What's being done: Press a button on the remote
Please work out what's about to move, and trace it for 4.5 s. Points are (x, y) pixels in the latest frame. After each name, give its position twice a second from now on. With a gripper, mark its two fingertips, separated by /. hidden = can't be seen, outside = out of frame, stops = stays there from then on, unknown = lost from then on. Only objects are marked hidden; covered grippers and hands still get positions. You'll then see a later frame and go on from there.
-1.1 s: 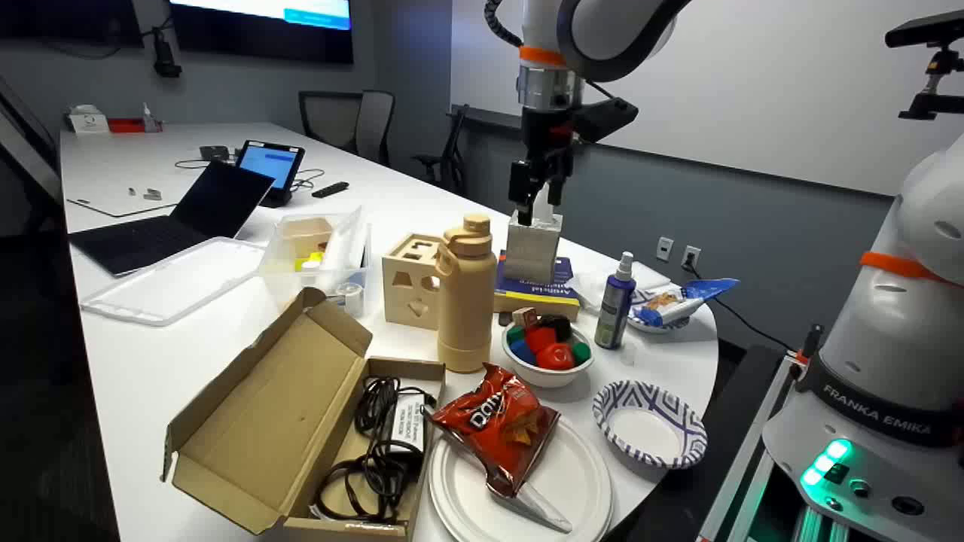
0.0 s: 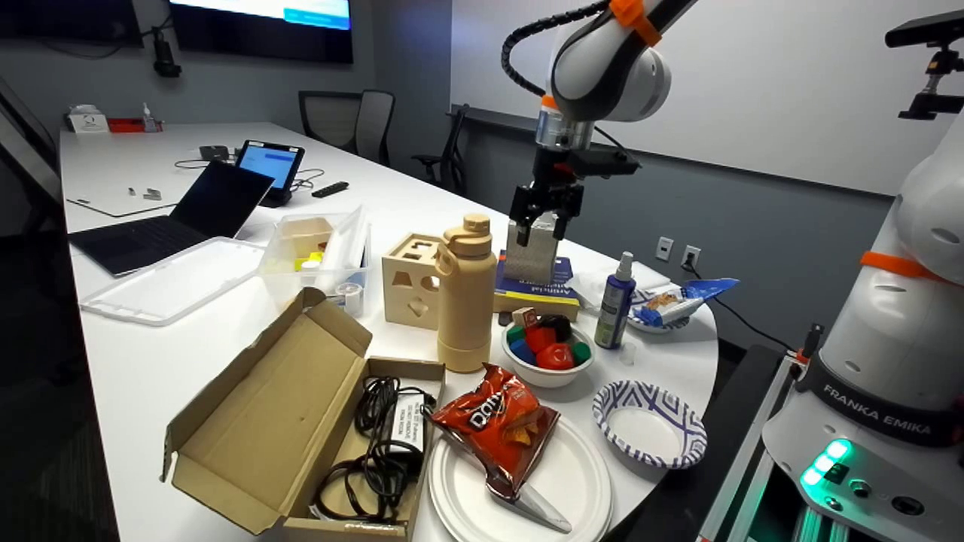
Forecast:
gripper: (556, 239)/(524, 246) (542, 269)/(518, 272) (526, 289)/(523, 289) (523, 304)/(523, 304) (520, 314)/(520, 314) stops

